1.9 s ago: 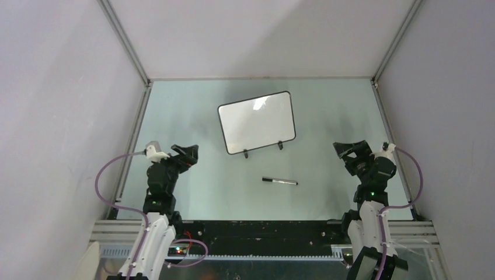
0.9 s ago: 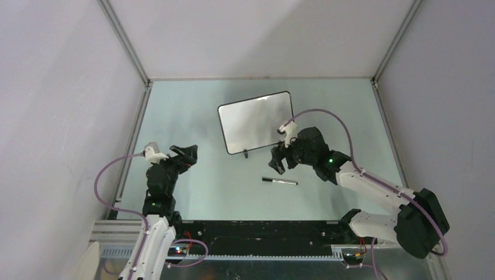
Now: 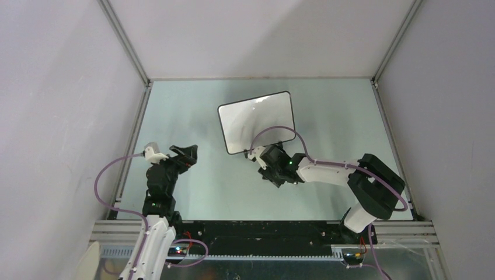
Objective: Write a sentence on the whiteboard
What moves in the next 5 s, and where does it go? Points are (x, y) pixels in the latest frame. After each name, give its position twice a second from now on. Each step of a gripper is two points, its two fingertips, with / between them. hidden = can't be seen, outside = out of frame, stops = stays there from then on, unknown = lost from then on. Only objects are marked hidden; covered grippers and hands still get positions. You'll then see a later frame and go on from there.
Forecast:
white marker pen: hidden (278, 177) (259, 173) (251, 172) (247, 171) (245, 169) (240, 159) (236, 151) stops
black marker cap: hidden hidden (249, 162) (242, 160) (239, 160) (237, 159) (223, 149) (217, 142) stops
robot's left gripper: (182, 155)/(195, 146) (190, 152)/(201, 145) (221, 154)/(226, 150) (235, 154)/(238, 152) (239, 156)/(240, 154) (237, 154)/(237, 154) (219, 142)/(219, 142) (216, 138)/(216, 138) stops
robot's right gripper: (274, 181)/(278, 175) (273, 174)/(273, 174) (254, 167)/(254, 167) (247, 166)/(247, 166) (242, 164)/(242, 164) (239, 168)/(246, 161) (250, 167)/(258, 160) (248, 152)/(253, 149) (241, 152)/(244, 150) (239, 154)/(241, 153) (239, 154)/(240, 154)

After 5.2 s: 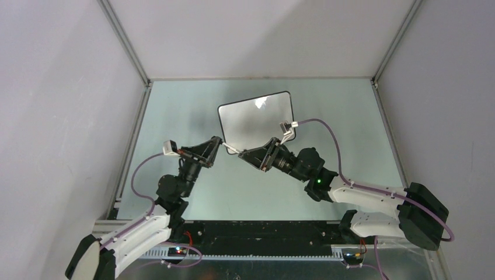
white marker pen: (237, 152) (239, 152) (256, 152) (281, 145) (289, 147) (283, 150) (284, 147) (286, 137) (278, 125) (258, 115) (247, 112)
black marker cap: (219, 141) (214, 142) (197, 139) (197, 152) (204, 160) (210, 154) stops
robot's left gripper: (219, 137)/(219, 137) (212, 138)/(212, 138) (195, 136)/(195, 136) (195, 156)/(195, 156) (198, 158)/(200, 156) (195, 163)/(205, 158) (200, 147)/(214, 140) (197, 119)/(212, 117) (215, 106)/(222, 108) (218, 106)/(221, 107) (216, 105)/(218, 106)
robot's right gripper: (239, 154)/(240, 154) (243, 157)/(243, 157) (266, 158)/(266, 158) (291, 150)/(291, 150) (296, 152)/(296, 152) (295, 152)/(295, 152) (292, 152)/(292, 152) (294, 140)/(294, 140) (287, 129)/(288, 128) (265, 117)/(265, 116) (248, 113)/(248, 113)

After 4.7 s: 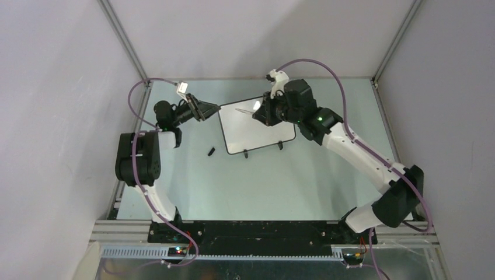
white marker pen: (251, 114) (244, 110) (242, 108) (242, 110) (243, 111) (244, 112) (245, 112) (245, 112) (244, 111) (244, 111) (241, 110)
robot's right gripper: (255, 115)/(255, 115) (247, 112)/(247, 111) stops

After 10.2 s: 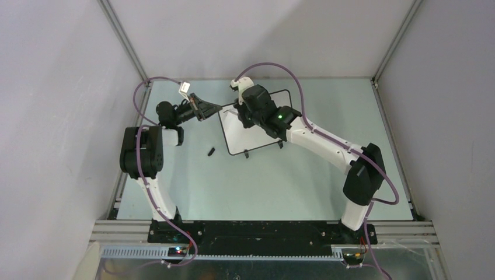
white marker pen: (241, 115) (240, 114) (237, 117) (239, 119) (242, 123) (241, 125) stops
robot's right gripper: (242, 116)/(242, 116) (240, 115)/(240, 115) (239, 116)/(239, 116) (240, 119)/(240, 119) (243, 125)/(243, 125) (240, 126)/(240, 126) stops

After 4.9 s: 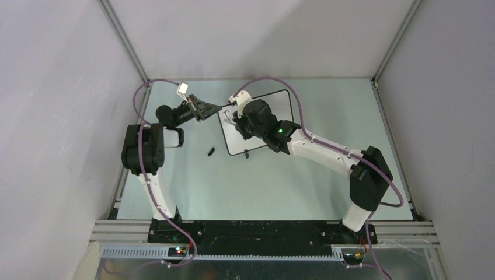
white marker pen: (237, 125) (238, 127) (238, 127) (240, 127) (242, 126) (244, 122) stops
robot's right gripper: (238, 126)/(238, 126) (239, 128)/(239, 128) (239, 128)/(240, 128) (241, 128)/(241, 128) (242, 127)/(243, 126) (245, 122)/(245, 122) stops

